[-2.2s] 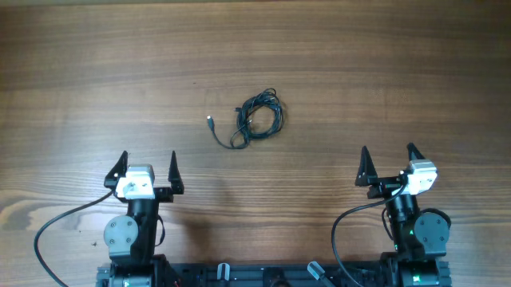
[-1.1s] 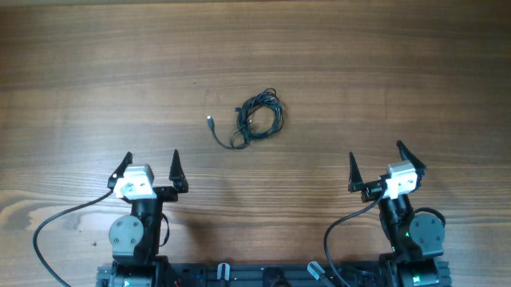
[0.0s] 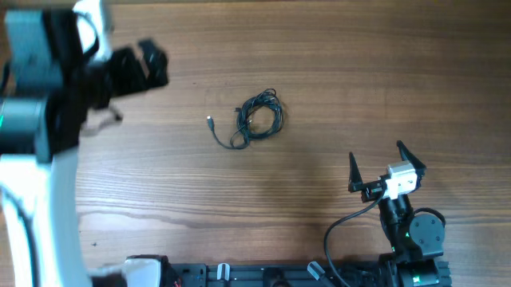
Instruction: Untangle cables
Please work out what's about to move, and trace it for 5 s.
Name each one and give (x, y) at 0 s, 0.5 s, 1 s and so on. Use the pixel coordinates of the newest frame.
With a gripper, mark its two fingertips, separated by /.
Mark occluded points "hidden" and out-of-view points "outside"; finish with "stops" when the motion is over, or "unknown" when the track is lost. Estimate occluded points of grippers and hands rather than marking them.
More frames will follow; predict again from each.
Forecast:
tangled black cables: (254, 120) (254, 120) (254, 120) (254, 120) (254, 120) (254, 120) (254, 120) (254, 120) (252, 118) (245, 112) (235, 95)
robot's left gripper: (116, 69)/(165, 57) (197, 50)/(229, 46) (222, 69)/(255, 69) (220, 78)/(253, 77) (213, 78)/(248, 78) (192, 80)/(230, 75) (188, 89)/(224, 76) (246, 144)/(272, 140) (244, 132)/(267, 132) (248, 126)/(248, 126) (224, 66)/(224, 66)
robot's right gripper: (352, 153)/(397, 142) (352, 153)/(397, 142) (347, 154)/(390, 141) (371, 99)/(426, 81) (304, 79)/(338, 78) (308, 87)/(343, 93) (318, 84)/(353, 94) (338, 82)/(373, 94) (338, 84)/(373, 94) (338, 86)/(374, 96) (302, 88)/(327, 93)

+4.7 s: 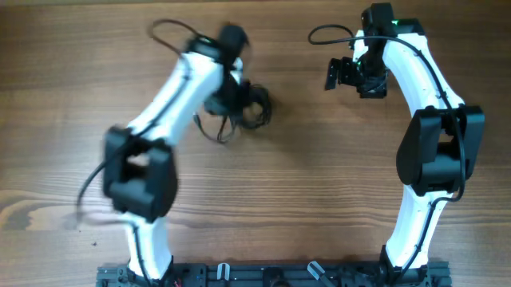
tangled black cables: (241, 109) (231, 86) (220, 83) (210, 81) (199, 79) (188, 77) (241, 54) (326, 16) (287, 40) (278, 62) (259, 76)
robot's left gripper: (240, 116)/(240, 116) (211, 60)/(211, 60) (205, 57)/(205, 57) (189, 47)/(189, 47) (174, 42)/(174, 42) (173, 42)/(173, 42) (173, 43)/(173, 43) (51, 81)/(51, 81) (149, 72)/(177, 63) (240, 70)/(269, 72) (221, 65)/(253, 68)
robot's right gripper: (327, 87)/(361, 95) (279, 92)/(292, 89) (218, 90)/(233, 51) (222, 77)/(241, 40) (220, 76)/(241, 41) (212, 85)/(230, 52) (208, 76)/(208, 76) (348, 23)/(348, 23) (325, 22)/(325, 22) (300, 44)/(301, 44) (277, 60)/(277, 60)

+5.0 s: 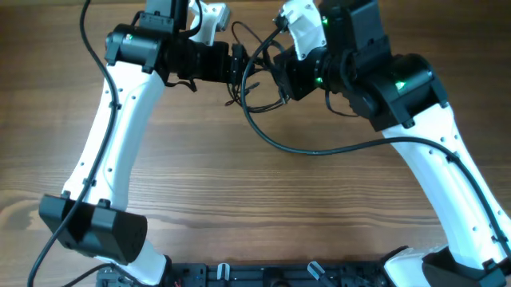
tangled black cables: (259, 76) (267, 77) (269, 79) (267, 81) (273, 82) (276, 77) (279, 72) (253, 68) (223, 73) (87, 147) (177, 111)
robot's left gripper: (221, 65)/(253, 68) (222, 70)/(231, 70) (207, 72)/(228, 68) (229, 67)/(251, 64) (236, 71)/(259, 71) (248, 73)/(270, 72) (245, 72)/(266, 71) (258, 62)/(278, 63) (182, 64)/(182, 64) (53, 111)/(53, 110) (162, 53)/(162, 53)
robot's right gripper: (277, 60)/(277, 60) (287, 66)/(288, 66) (296, 52)/(296, 52) (283, 60)/(283, 60) (279, 64)/(279, 63) (279, 60)/(280, 60) (281, 50)/(281, 50) (261, 76)/(261, 76) (301, 67)/(301, 66) (392, 37)/(392, 37) (314, 65)/(341, 56)

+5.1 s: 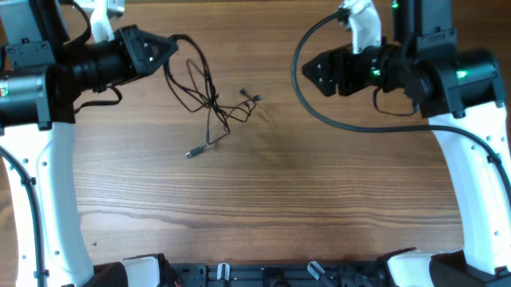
tangled black cables: (208, 97) (225, 106) (218, 104) (212, 102) (252, 73) (292, 44) (297, 63) (278, 76) (283, 76) (272, 71) (273, 75)
robot's left gripper: (175, 44)/(175, 44) (202, 47)/(202, 47) (191, 41)/(191, 41) (200, 42)/(200, 42) (203, 45)/(203, 45) (173, 83)/(177, 81) (212, 52)/(228, 43) (260, 39)/(270, 26) (270, 42)/(280, 30) (259, 36)/(274, 23) (263, 21)/(263, 21)
robot's right gripper: (304, 70)/(331, 59) (245, 67)/(268, 45) (225, 56)/(247, 25) (211, 59)/(211, 58) (208, 55)/(217, 41) outside (309, 15)/(309, 15) (303, 18)/(304, 18) (298, 14)/(299, 13) (285, 26)/(285, 26) (267, 46)/(267, 46)

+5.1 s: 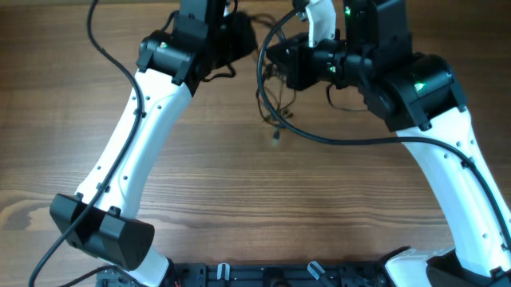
tangled black cables: (274, 76) (265, 69) (323, 68) (312, 108) (282, 133) (280, 134) (282, 128) (273, 120) (236, 94) (300, 127) (310, 134)
robot's left gripper: (251, 35)/(251, 35) (114, 47)/(114, 47) (145, 58)/(172, 41) (194, 65)/(222, 53) (168, 80)/(202, 66) (165, 84)/(199, 70) (164, 89)/(199, 76) (163, 91)/(199, 78) (160, 90)/(200, 76) (236, 74)/(262, 67) (280, 87)/(305, 85)
robot's right gripper: (268, 52)/(269, 52) (369, 24)/(369, 24) (355, 27)/(355, 27) (277, 44)/(305, 37) (254, 98)/(292, 99) (274, 143)/(292, 175) (277, 146)/(290, 177) (264, 139)/(265, 139) (304, 23)/(305, 23) (331, 9)/(331, 9) (368, 16)/(368, 16)

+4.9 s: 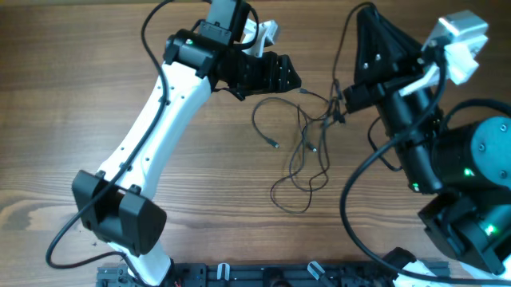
tangled black cables: (310, 134) (311, 137) (313, 145) (320, 151) (343, 154) (339, 157) (340, 166) (341, 175) (305, 152) (257, 133) (228, 118)
robot's left gripper: (275, 86)/(300, 83) (311, 91)/(333, 88) (332, 92)/(356, 89) (286, 104)/(311, 98) (214, 89)/(234, 80) (324, 125)/(341, 141) (347, 137)/(360, 166) (349, 100)/(376, 119) (334, 103)/(334, 103) (206, 57)/(207, 57) (165, 30)/(165, 30)
robot's right gripper: (364, 12)/(364, 12) (371, 18)/(371, 18) (386, 26)/(387, 26) (397, 23)/(397, 23) outside outside outside outside outside (339, 51)/(388, 63) (234, 85)/(262, 79)

